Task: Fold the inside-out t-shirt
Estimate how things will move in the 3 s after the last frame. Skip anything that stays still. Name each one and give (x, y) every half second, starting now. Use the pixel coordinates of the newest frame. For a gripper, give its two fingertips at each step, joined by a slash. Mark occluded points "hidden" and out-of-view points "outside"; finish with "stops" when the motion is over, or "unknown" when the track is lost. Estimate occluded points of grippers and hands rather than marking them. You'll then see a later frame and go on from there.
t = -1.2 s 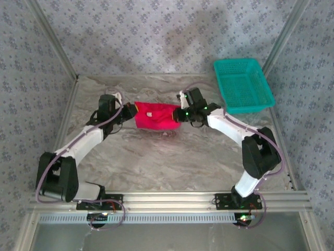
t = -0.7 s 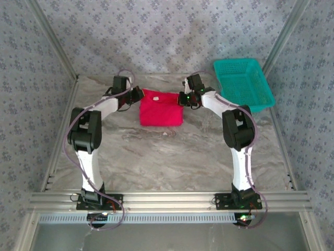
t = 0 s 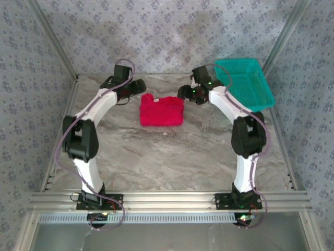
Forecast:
red t-shirt: (161, 111) (161, 112) (155, 102) (148, 92) (145, 88) stops
robot's left gripper: (130, 93)/(142, 87) (145, 114)/(156, 106) (134, 99)/(143, 90) (125, 92)/(137, 83) (102, 111)/(121, 112) (93, 121)/(111, 120) (97, 122)/(114, 121)
robot's right gripper: (181, 96)/(191, 99) (170, 112)/(177, 115) (159, 95)/(164, 99) (156, 86)/(167, 93) (218, 102)/(238, 104) (226, 122)/(244, 124) (225, 121)/(243, 123)

